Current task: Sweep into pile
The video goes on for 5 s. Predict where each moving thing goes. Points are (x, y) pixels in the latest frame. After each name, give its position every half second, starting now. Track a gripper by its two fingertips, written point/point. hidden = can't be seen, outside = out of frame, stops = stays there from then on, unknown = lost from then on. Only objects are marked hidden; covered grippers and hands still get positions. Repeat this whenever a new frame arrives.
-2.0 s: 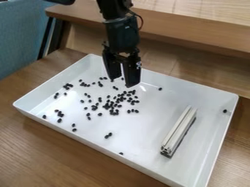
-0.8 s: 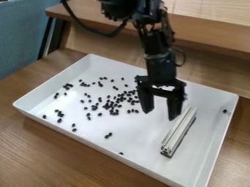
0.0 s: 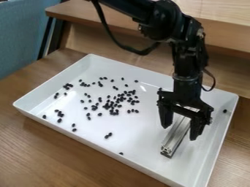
silver aluminum bar: (179, 132) (179, 131) (175, 131) (161, 126) (141, 116) (128, 108) (116, 100) (104, 92) (98, 89) (92, 88) (95, 86)
black beans: (102, 102) (102, 102) (102, 102) (102, 102) (102, 102) (98, 100) (93, 99) (89, 97) (86, 97) (83, 96) (82, 96)
black robot gripper: (166, 127)/(194, 139) (165, 131)/(185, 141) (164, 133)/(179, 142) (151, 128)/(165, 136) (132, 118)/(144, 125) (120, 109)/(132, 116) (107, 101)/(120, 108) (95, 93)/(109, 99) (89, 91)/(102, 96) (83, 89)/(96, 95) (85, 88)/(98, 93)

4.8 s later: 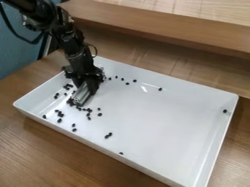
silver aluminum bar: (89, 87) (102, 86) (115, 84) (134, 101) (138, 117) (119, 122) (104, 115) (94, 104) (94, 94) stops
black robot gripper: (80, 88)/(93, 94) (93, 86)/(106, 92) (106, 85)/(119, 91) (124, 102)/(138, 110) (128, 117)/(142, 126) (110, 123)/(122, 132) (95, 116)/(106, 124) (86, 106)/(97, 114) (87, 96)/(96, 103) (85, 94)/(94, 102) (83, 95)/(96, 103)

